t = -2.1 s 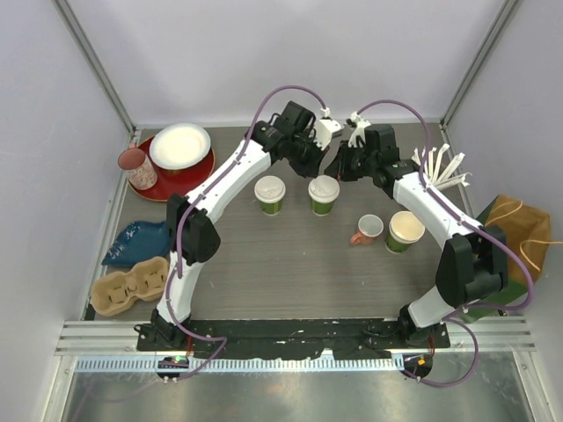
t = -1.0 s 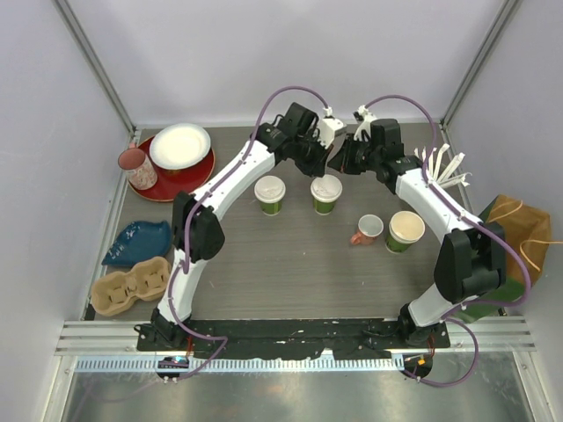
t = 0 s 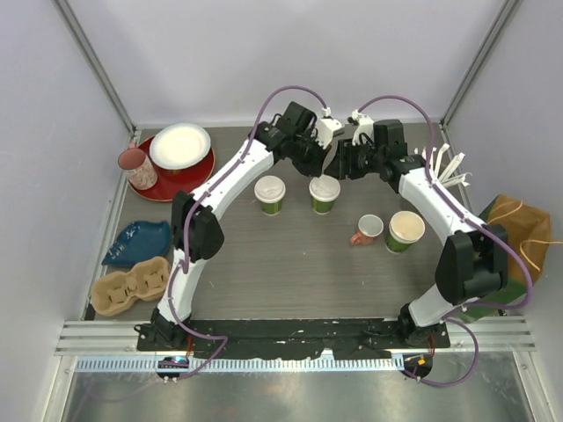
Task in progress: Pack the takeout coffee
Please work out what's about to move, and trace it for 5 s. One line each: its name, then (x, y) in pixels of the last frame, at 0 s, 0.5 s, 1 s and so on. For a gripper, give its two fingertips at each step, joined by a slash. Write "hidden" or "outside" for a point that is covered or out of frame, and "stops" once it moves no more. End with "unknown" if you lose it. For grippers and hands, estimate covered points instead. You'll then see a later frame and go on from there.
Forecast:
green paper bag: (497, 257) (497, 257) (497, 257) (497, 257) (497, 257) (497, 257) (496, 257) (493, 256) (496, 238) (505, 197) (493, 122)
robot's left gripper: (319, 173)/(320, 174) (287, 161)/(292, 166) (280, 164)/(286, 169) (280, 164)/(286, 169) (277, 165)/(283, 170) (262, 169)/(269, 175) (259, 183)/(266, 189) (258, 181)/(264, 188) (258, 181)/(264, 188) (254, 174)/(261, 182) (233, 161)/(241, 167)
robot's right gripper: (325, 173)/(335, 171) (324, 203)/(330, 187) (323, 202)/(326, 190) (323, 199)/(325, 188) (318, 171)/(332, 152) (416, 140)/(446, 145) (480, 186)/(511, 196) (489, 214)/(496, 217) (516, 199)/(517, 199) (559, 155)/(560, 155) (530, 70)/(531, 70)

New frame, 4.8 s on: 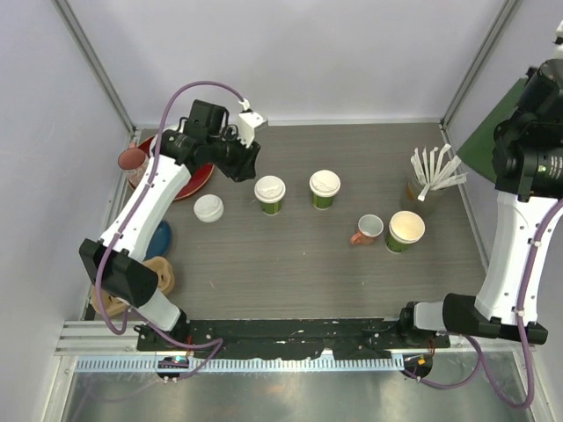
green paper bag: (519, 136) (436, 92) (348, 136) (299, 214) (297, 235) (293, 233) stops
robot's left gripper: (247, 167)/(254, 175) (196, 151)/(207, 156) (172, 160)/(183, 163) (171, 163)/(182, 165) (171, 166)/(182, 169) (169, 167)/(183, 171) (163, 173)/(183, 179) (159, 183)/(173, 188) (123, 267)/(135, 266) (127, 281)/(133, 279) (124, 284)/(134, 281)
robot's right gripper: (558, 96)/(559, 97) (440, 55)/(441, 55) (327, 107)/(327, 106) (281, 192)/(281, 191) (266, 240)/(266, 240) (262, 251)/(261, 231) (259, 248)/(261, 211) (261, 257)/(262, 218) (255, 238)/(263, 199) (250, 242)/(258, 205) (251, 243)/(259, 206)

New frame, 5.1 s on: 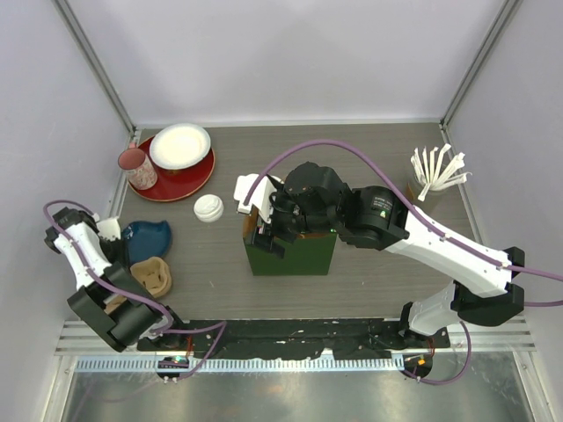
brown pulp cup carrier: (130, 286) (130, 284) (126, 277) (110, 256) (140, 201) (166, 163) (178, 158) (183, 155) (186, 154) (191, 155) (219, 142)
robot's left gripper: (121, 284)/(132, 281) (128, 288)/(128, 288) (122, 279)/(124, 278) (111, 259)/(111, 259) (131, 171)/(131, 171) (163, 167)/(163, 167) (178, 163)/(178, 163) (181, 163)/(181, 163) (183, 160)/(183, 160) (174, 154)/(186, 152) (152, 136)/(181, 138)
robot's right gripper: (251, 243)/(259, 206) (252, 245)/(260, 208) (254, 246)/(260, 209) (254, 245)/(262, 209) (243, 178)/(268, 148) (201, 159)/(225, 142) (164, 189)/(186, 167) (174, 174)/(192, 157) (185, 164)/(190, 159) (189, 162)/(193, 159) (217, 146)/(222, 144)

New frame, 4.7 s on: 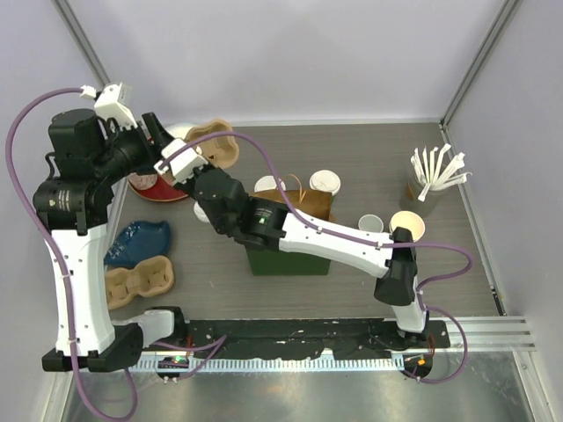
green paper bag: (289, 233) (289, 233) (289, 233) (288, 233) (287, 234) (282, 227) (284, 226) (288, 228) (285, 222) (285, 222) (285, 227)
brown pulp cup carrier: (196, 155) (242, 140) (295, 163) (301, 180) (295, 195) (299, 173) (288, 196) (296, 207) (286, 216) (285, 219) (284, 225)
robot's left gripper: (168, 149)/(188, 146) (150, 135)/(181, 142) (214, 177)/(233, 182) (249, 186)/(262, 199) (262, 201)/(263, 202) (262, 204)/(262, 204) (259, 201)/(259, 201) (262, 203)/(262, 203) (261, 203)/(261, 203) (263, 205)/(264, 205) (259, 210)/(259, 210)
robot's right gripper: (194, 160)/(198, 157) (237, 139)/(243, 136) (303, 159)/(308, 158) (297, 189)/(302, 188) (295, 199)/(300, 199) (296, 174)/(301, 174) (285, 203)/(289, 203) (300, 208)/(304, 208) (288, 219)/(292, 217) (282, 213)/(285, 211) (279, 220)/(282, 218)

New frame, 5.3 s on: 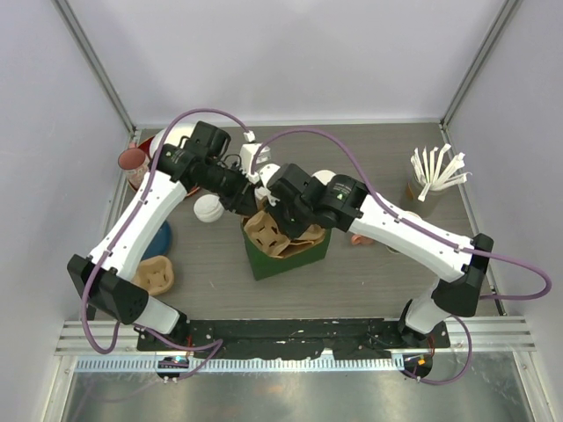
brown pulp cup carrier: (284, 229) (294, 239) (283, 241) (283, 243) (284, 231) (281, 233) (281, 232) (285, 240) (287, 248) stops
robot's left gripper: (259, 214)/(259, 214) (263, 217)/(263, 217) (259, 213)/(259, 213) (258, 214)/(259, 214) (262, 211)/(262, 211) (261, 213)/(261, 213) (260, 210)/(260, 210) (257, 202)/(257, 202) (257, 203)/(257, 203) (259, 207)/(259, 207) (261, 207)/(261, 208)
robot's right gripper: (282, 232)/(284, 229) (289, 245)/(291, 242) (283, 243)/(285, 240) (279, 245)/(281, 243) (278, 230)/(281, 228) (284, 232)/(286, 231) (283, 236)/(285, 234) (287, 247)/(289, 246) (290, 259)/(292, 258) (296, 259)/(299, 258) (293, 264)/(295, 263)

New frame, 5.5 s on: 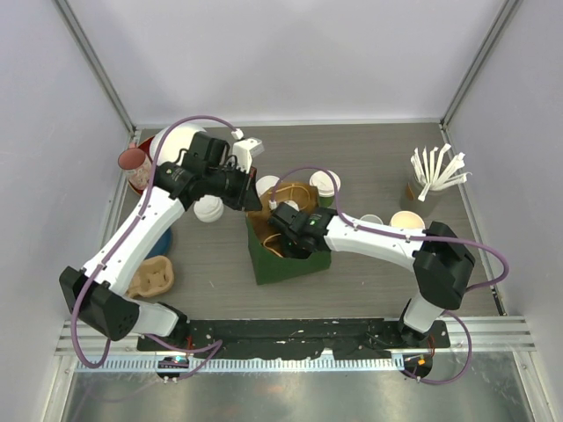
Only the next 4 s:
green paper bag: (288, 234) (287, 233) (289, 237) (289, 239) (289, 241) stops
brown pulp cup carrier: (289, 248) (289, 248) (289, 251) (289, 252) (290, 255) (290, 257) stops
robot's left gripper: (262, 207)/(262, 207) (262, 207)/(262, 207) (261, 208)/(261, 208) (260, 208)/(260, 208) (260, 209)/(261, 209) (261, 210)/(261, 210) (262, 212)/(262, 213) (259, 213)/(263, 218) (254, 201)/(265, 217)
robot's right gripper: (291, 262)/(294, 261) (284, 264)/(297, 259) (276, 265)/(302, 252) (276, 252)/(302, 238) (272, 246)/(299, 229) (268, 234)/(293, 215) (273, 190)/(306, 172) (312, 141)/(350, 135) (339, 155)/(375, 153)

